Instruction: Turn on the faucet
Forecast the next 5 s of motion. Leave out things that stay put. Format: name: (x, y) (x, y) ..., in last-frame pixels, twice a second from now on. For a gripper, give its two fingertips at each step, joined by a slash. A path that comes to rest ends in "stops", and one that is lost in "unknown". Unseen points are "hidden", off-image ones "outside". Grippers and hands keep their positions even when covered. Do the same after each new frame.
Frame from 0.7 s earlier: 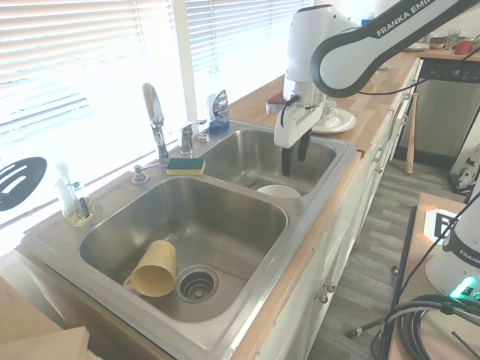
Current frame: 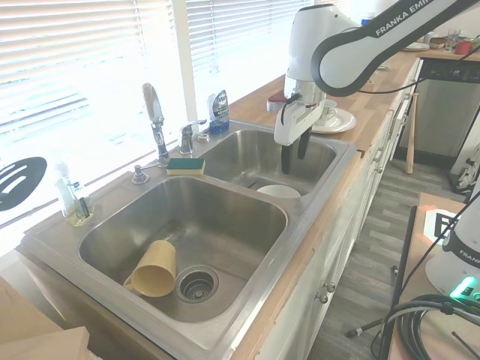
chrome faucet handle: (192, 126) (192, 126) (192, 126) (192, 126) (192, 126) (192, 126) (188, 123) (186, 121) stops
gripper: (301, 159)/(289, 173) (301, 159)/(290, 171) (298, 162)/(294, 167) (283, 156)/(278, 161) (236, 145)/(236, 145) (210, 139)/(210, 139) (204, 134)/(204, 134) (192, 119)/(192, 119) (193, 118)/(193, 118) (215, 142)/(215, 142) (246, 150)/(246, 150)

